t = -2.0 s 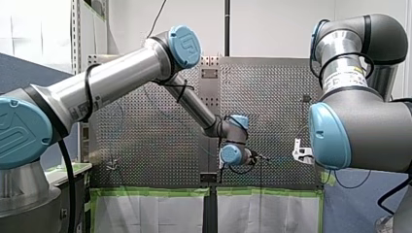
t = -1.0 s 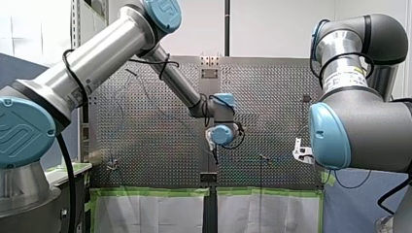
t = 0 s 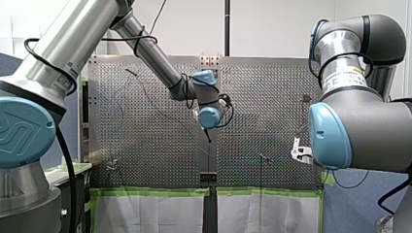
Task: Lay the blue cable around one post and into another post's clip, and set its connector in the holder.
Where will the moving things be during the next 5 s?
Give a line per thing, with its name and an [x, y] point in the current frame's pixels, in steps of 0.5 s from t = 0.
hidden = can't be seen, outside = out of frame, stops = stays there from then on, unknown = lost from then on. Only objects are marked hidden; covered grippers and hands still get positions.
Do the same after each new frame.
blue cable: [188, 135] [188, 135] [188, 135] [189, 133] [189, 132] [191, 128] [193, 124] [195, 120] [196, 121] [197, 124] [198, 125]
robot's left gripper: [227, 100] [212, 89] [200, 90] [195, 116] [187, 129] [178, 143] [167, 155] [163, 159] stops
robot's right gripper: [304, 153] [303, 153] [302, 153] [302, 153] [307, 149] [307, 135] [298, 120] [292, 108] [300, 97] [306, 86] [313, 89]

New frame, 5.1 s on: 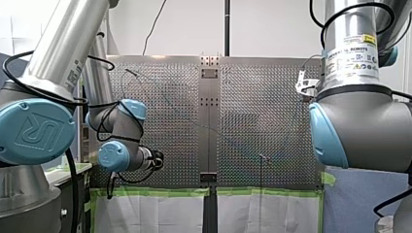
robot's right gripper: [314, 91] [312, 95] [312, 99] [311, 96] [311, 101] [309, 99] stops

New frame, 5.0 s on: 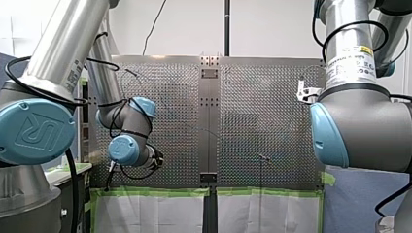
robot's right gripper: [306, 99] [307, 99] [307, 99] [308, 98] [308, 98] [309, 98] [310, 98] [315, 98] [319, 98] [325, 103] [331, 97]

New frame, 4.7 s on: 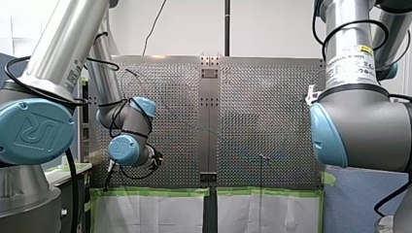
robot's left gripper: [159, 162] [159, 162] [161, 160] [162, 153] [168, 144] [172, 141] [172, 143] stops
robot's right gripper: [328, 104] [330, 92] [313, 91] [300, 106] [277, 115] [261, 125] [254, 134] [239, 139] [229, 149] stops

